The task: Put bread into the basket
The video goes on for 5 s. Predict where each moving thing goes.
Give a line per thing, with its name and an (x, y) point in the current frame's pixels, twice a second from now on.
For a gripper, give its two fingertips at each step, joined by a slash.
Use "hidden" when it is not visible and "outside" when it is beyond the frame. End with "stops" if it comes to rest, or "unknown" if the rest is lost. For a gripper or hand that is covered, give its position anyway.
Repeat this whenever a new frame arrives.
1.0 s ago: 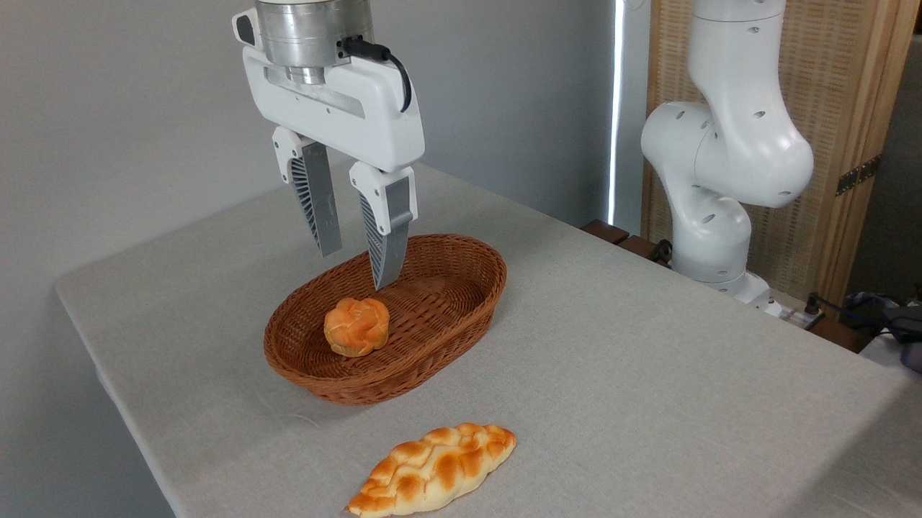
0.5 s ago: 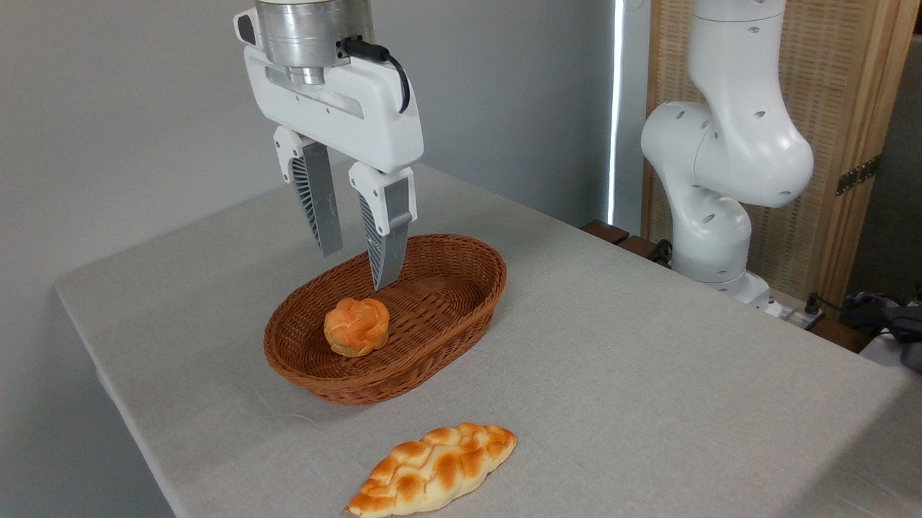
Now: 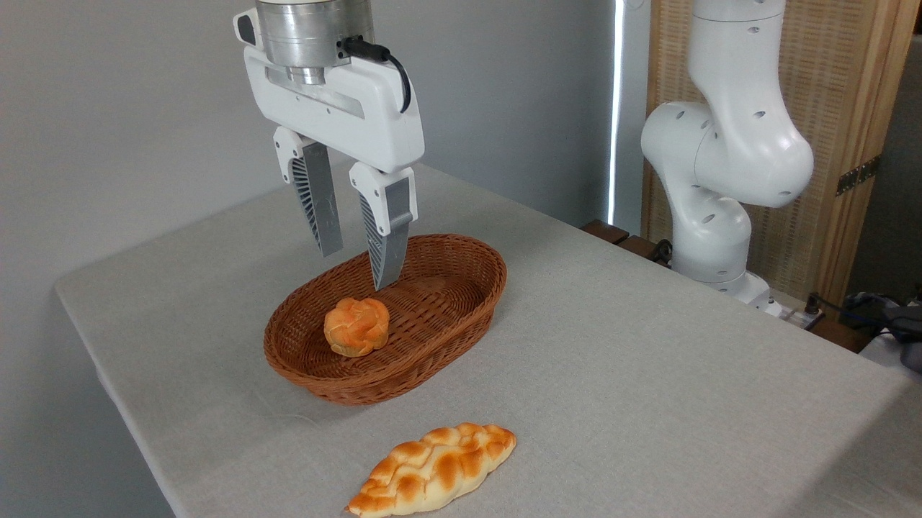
robot gripper: (330, 253)/(385, 286) (330, 259)/(386, 292) (360, 350)/(419, 387) (448, 404)/(496, 453) (445, 435)/(488, 484) (437, 429)/(484, 480) (432, 432)/(479, 483) (427, 434)/(473, 487) (423, 436)/(468, 490) (422, 437)/(465, 491) (426, 443)/(460, 483)

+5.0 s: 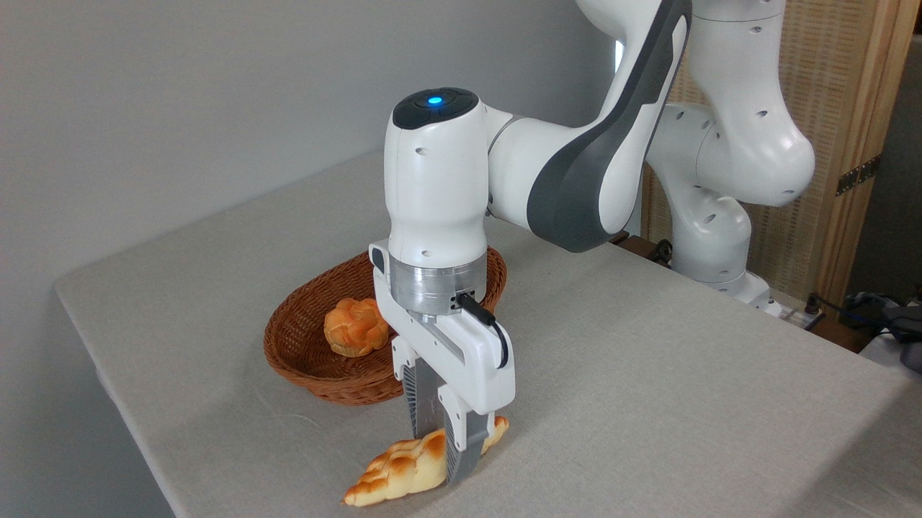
long braided bread: (426, 460) (426, 460) (426, 460) (414, 429) (401, 299) (424, 240) (417, 250) (400, 263) (386, 276) (406, 282) (398, 282)
robot gripper: (426, 443)/(460, 483) (429, 449)/(454, 478) (429, 450)/(452, 476) (416, 412)/(439, 436) (401, 283)/(423, 306) (428, 230)/(441, 247) (417, 238)/(435, 255) (400, 244)/(426, 261) (388, 246)/(422, 265) (385, 245)/(431, 272) (376, 243)/(430, 273)

